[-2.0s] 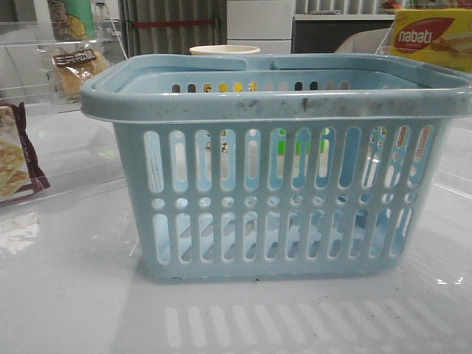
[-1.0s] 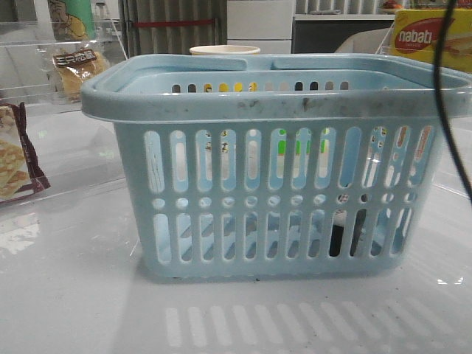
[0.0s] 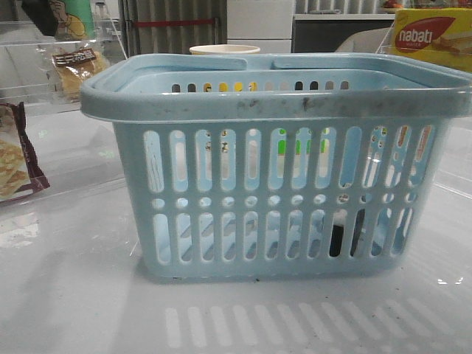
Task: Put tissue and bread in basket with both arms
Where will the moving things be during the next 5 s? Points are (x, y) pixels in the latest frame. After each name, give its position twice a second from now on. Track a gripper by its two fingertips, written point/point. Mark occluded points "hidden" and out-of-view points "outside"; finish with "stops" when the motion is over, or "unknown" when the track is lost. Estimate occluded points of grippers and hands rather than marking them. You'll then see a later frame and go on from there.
bread in clear wrapper: (79, 72) (84, 69) (90, 66) (77, 39) (106, 4) (214, 46) (234, 185) (219, 190) stops
left gripper: (53, 33)/(44, 31) (85, 66)/(44, 64) (83, 71)/(55, 70) (63, 27)/(48, 27) outside (206, 22)/(189, 21) (244, 88)/(215, 77) outside outside outside outside

